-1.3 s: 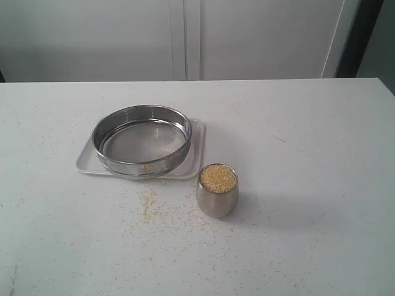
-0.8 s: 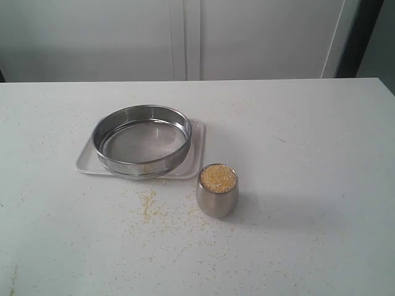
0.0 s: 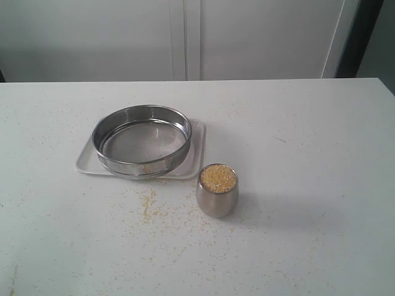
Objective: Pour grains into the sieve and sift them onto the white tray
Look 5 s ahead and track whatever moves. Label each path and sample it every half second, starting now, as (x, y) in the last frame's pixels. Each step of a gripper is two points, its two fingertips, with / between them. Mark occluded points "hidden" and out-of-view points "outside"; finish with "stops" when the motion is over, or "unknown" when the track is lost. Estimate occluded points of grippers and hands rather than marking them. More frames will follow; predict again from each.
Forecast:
small steel cup: (217, 191) (217, 191) (217, 191) (217, 191) (217, 191) (218, 190) (219, 188) (220, 187) (220, 182) (220, 179) (220, 175)
yellow grains: (218, 180) (218, 180) (218, 180) (218, 180) (218, 180) (218, 179) (219, 177) (220, 176) (221, 171) (221, 168) (220, 164)
robot's right gripper: outside (387, 46)/(387, 46) (280, 114)/(281, 114) (227, 156)/(267, 121) (208, 160)/(244, 127) (197, 178)/(228, 146) (196, 186)/(226, 155) (195, 193)/(224, 162) (193, 192)/(221, 162) (195, 187)/(216, 164) (193, 189)/(214, 166)

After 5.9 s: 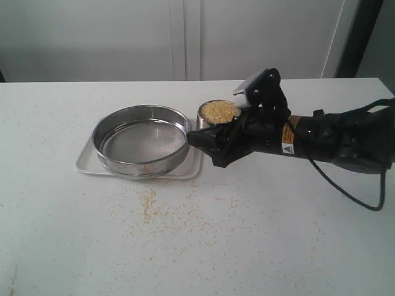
small steel cup: (219, 125) (188, 104) (179, 96) (170, 98) (167, 96) (169, 95) (169, 97) (170, 100) stops
yellow grains: (220, 114) (188, 95) (178, 87) (167, 90) (160, 93) (160, 97) (159, 105) (157, 114) (156, 121) (155, 127) (154, 133)
robot's right gripper: (188, 139)/(212, 118) (161, 118)/(188, 96) (157, 108)/(185, 87) (150, 113)/(175, 90) (150, 107)/(169, 78) (157, 109)/(172, 77) (154, 115)/(168, 84) (160, 115)/(172, 83) (165, 114)/(175, 81) (168, 114)/(175, 80) (169, 114)/(174, 80)

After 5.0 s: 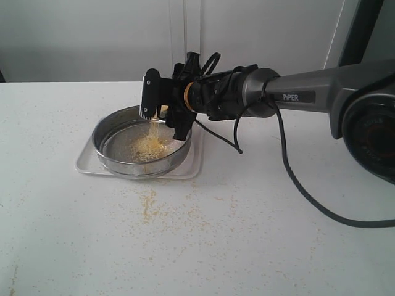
small steel cup: (172, 101) (173, 101) (170, 102) (169, 102) (169, 102) (169, 101) (169, 101) (170, 99) (173, 95) (177, 91) (181, 87)
yellow grains: (154, 133) (153, 139) (152, 144) stops
robot's right gripper: (169, 114)/(174, 80) (171, 114)/(174, 80) (171, 115)/(171, 80) (171, 115)/(169, 81) (173, 115)/(169, 80) (176, 113)/(169, 79) (177, 112)/(170, 78) (176, 112)/(169, 78) (182, 110)/(172, 76) (185, 108)/(174, 74) (186, 103)/(172, 69)

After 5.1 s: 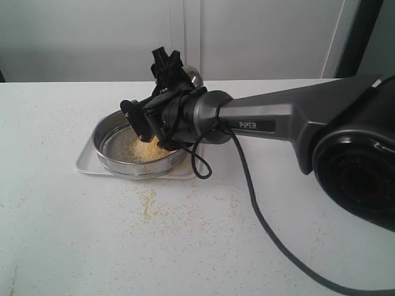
small steel cup: (181, 86) (177, 84) (173, 83) (170, 83) (172, 89) (174, 94) (180, 92) (203, 88) (248, 88) (292, 88) (300, 106)
robot's right gripper: (186, 101)/(171, 67) (183, 96)/(165, 63) (188, 93)/(166, 63) (183, 93)/(157, 65) (187, 97)/(163, 68) (159, 100)/(168, 63) (165, 105)/(194, 79) (187, 102)/(221, 80) (236, 98)/(273, 80) (252, 91)/(295, 77) (274, 119)/(319, 99)

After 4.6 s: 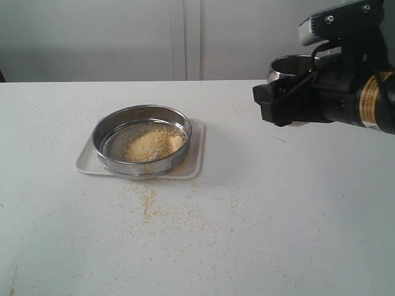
small steel cup: (295, 91) (301, 109) (306, 126) (269, 142) (250, 166) (209, 198) (209, 202) (210, 206) stops
robot's right gripper: (255, 92)/(298, 79) (274, 124)/(319, 105) (273, 127)/(317, 116) (242, 143)/(277, 130) (218, 175)/(248, 154) (183, 213)/(205, 184) (183, 221)/(204, 190) (180, 225)/(205, 185) (177, 208)/(204, 167) (175, 165)/(201, 134) (210, 136)/(210, 136)

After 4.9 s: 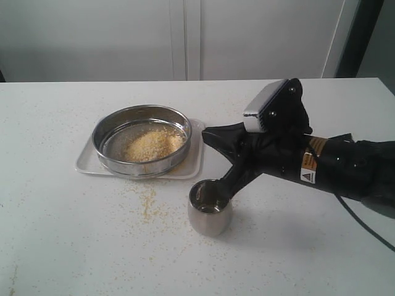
robot's left gripper: outside outside outside outside outside outside (50, 100)/(55, 100) (86, 108)/(109, 108) (95, 114)/(116, 115) (99, 127)/(119, 129) (108, 128)/(114, 129)
robot's right gripper: (203, 134)/(204, 134) (284, 136)/(284, 136) (365, 170)/(365, 170) (376, 178)/(376, 178) (374, 171)/(374, 171) stops

